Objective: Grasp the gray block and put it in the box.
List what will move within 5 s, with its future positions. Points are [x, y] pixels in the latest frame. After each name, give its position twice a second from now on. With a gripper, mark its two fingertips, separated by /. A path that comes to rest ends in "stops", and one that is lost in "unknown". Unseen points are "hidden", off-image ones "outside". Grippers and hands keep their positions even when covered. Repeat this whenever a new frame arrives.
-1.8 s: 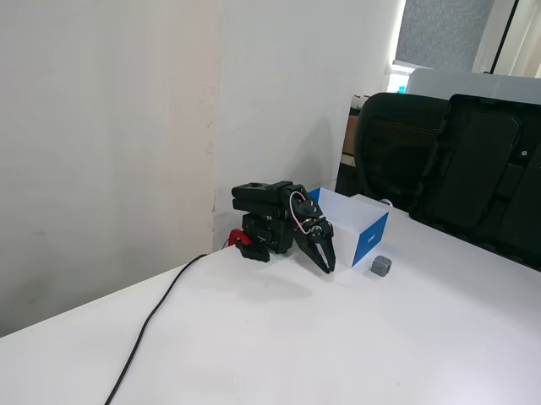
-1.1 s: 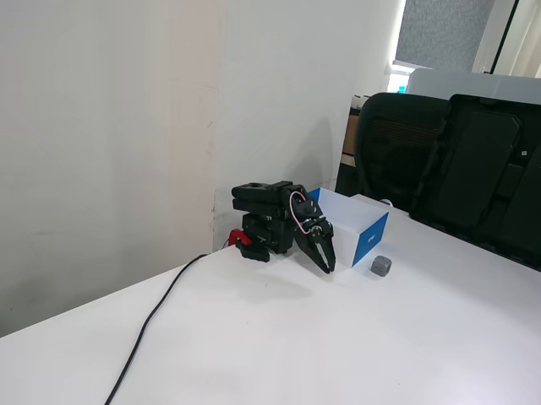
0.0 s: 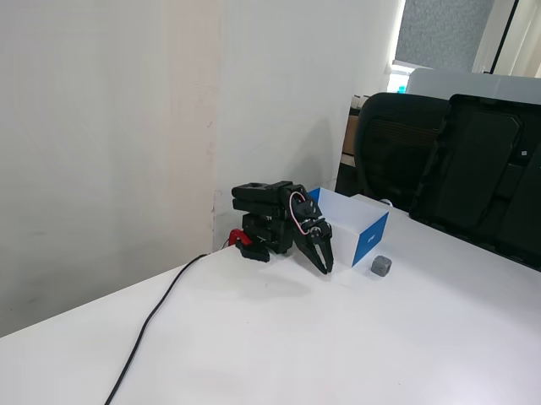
black robot gripper: [325, 274]/[330, 272] [320, 273]/[325, 271] [319, 266]/[324, 265] [330, 257]/[335, 256] [349, 241]/[356, 239] [360, 238]/[373, 230] [371, 235]/[390, 221] [372, 239]/[392, 226] [372, 251]/[391, 241] [367, 262]/[388, 251] [366, 267]/[385, 255]

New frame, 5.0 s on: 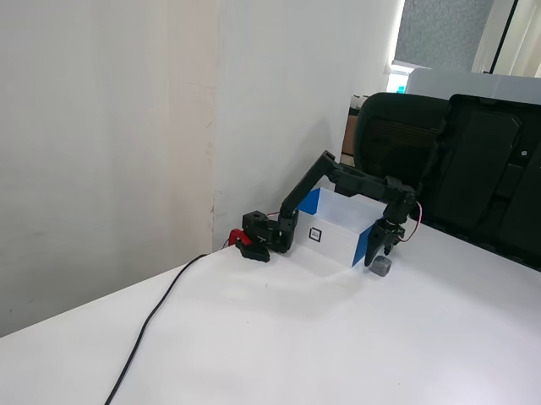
gray block: [381, 266] [380, 267] [377, 272] [377, 270] [388, 245] [387, 220] [370, 205] [344, 205] hidden hidden hidden
black robot gripper: [366, 267]/[385, 255] [364, 272]/[381, 262] [364, 273]/[379, 265] [366, 270]/[379, 264] [375, 246]/[390, 239] [374, 224]/[389, 215] [360, 209]/[371, 201] [336, 209]/[344, 200] [324, 211]/[332, 202] [332, 214]/[338, 207] [350, 215]/[354, 211]

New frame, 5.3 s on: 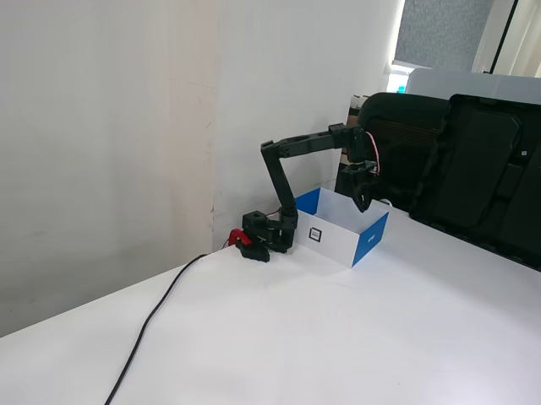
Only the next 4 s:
black robot gripper: [362, 213]/[367, 209] [376, 220]/[380, 217] [358, 242]/[363, 238] [348, 248]/[353, 246] [336, 261]/[341, 258] [332, 266]/[336, 264] [329, 269]/[333, 267] stops

